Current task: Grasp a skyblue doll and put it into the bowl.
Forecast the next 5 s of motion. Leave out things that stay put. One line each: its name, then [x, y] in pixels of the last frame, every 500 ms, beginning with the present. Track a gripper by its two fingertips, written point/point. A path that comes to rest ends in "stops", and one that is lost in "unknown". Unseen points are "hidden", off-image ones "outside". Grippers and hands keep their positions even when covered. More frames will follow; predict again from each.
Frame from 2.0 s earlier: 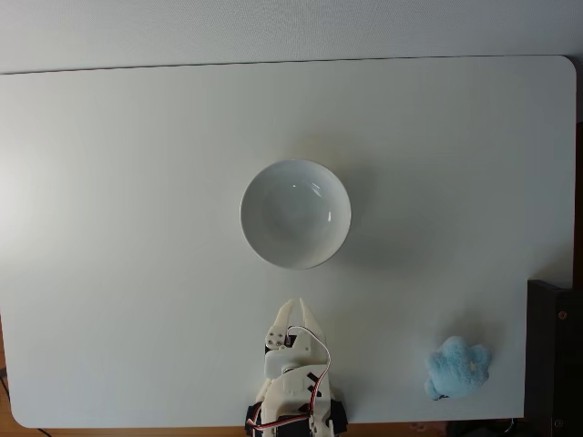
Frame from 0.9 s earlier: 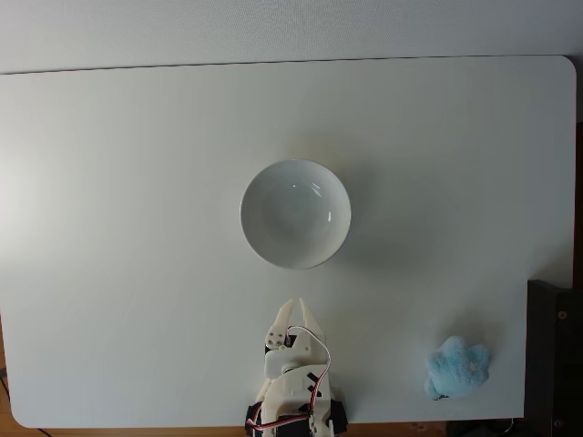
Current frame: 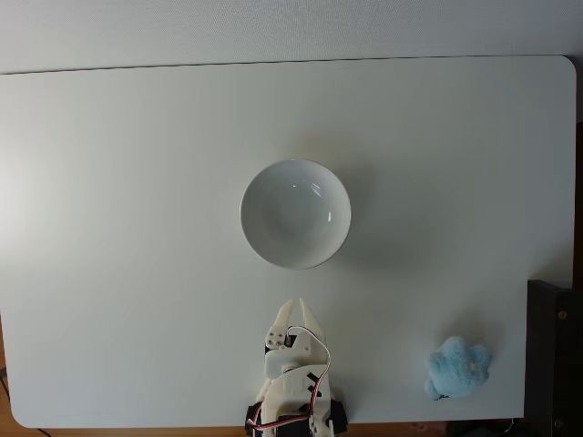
gripper: [290, 274]/[290, 274] [291, 274]/[287, 295] [299, 293]/[289, 301] [357, 349]/[329, 338] outside/[373, 392] [493, 433]/[418, 401] outside/[487, 411] outside/[502, 397] [551, 405]/[477, 382] [492, 383]/[428, 371] [491, 389]/[427, 375]

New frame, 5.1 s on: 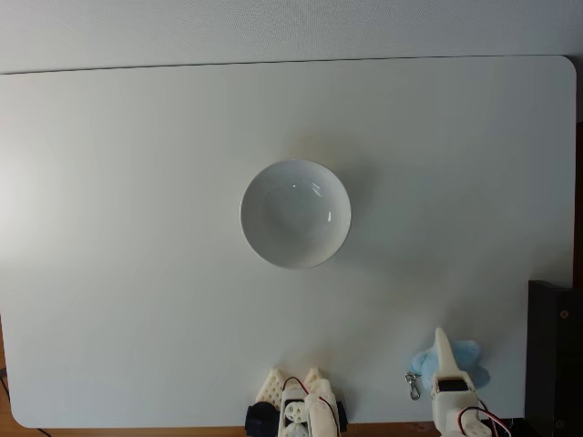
sky-blue plush doll: [451, 368] [454, 370] [457, 372] [518, 385] [526, 305] [533, 224] [387, 164] [308, 186] [305, 205] [303, 199] [299, 196]
gripper: [491, 389]/[430, 375] [493, 386]/[483, 384] [502, 388]/[492, 386] [578, 397]/[565, 393] outside outside/[571, 192] [368, 114]/[368, 122] [296, 151]/[298, 160] [296, 172]/[299, 181] [297, 163]/[299, 171] [297, 167]/[307, 211]

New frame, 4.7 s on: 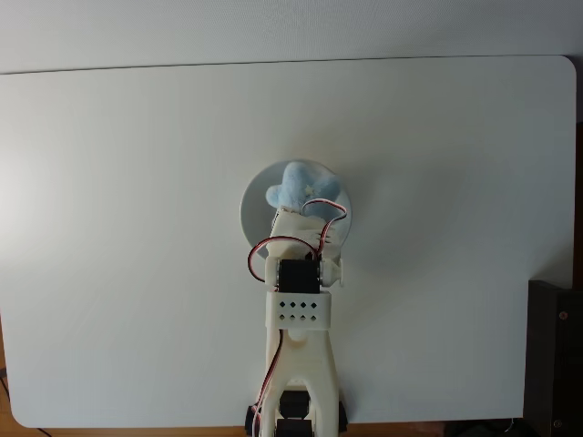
gripper: [297, 165]/[300, 181] [297, 165]/[309, 212] [297, 164]/[312, 207] [298, 259]/[297, 255] [298, 333]/[289, 305] [297, 288]/[290, 292] [297, 267]/[294, 277] [296, 294]/[296, 298] stops

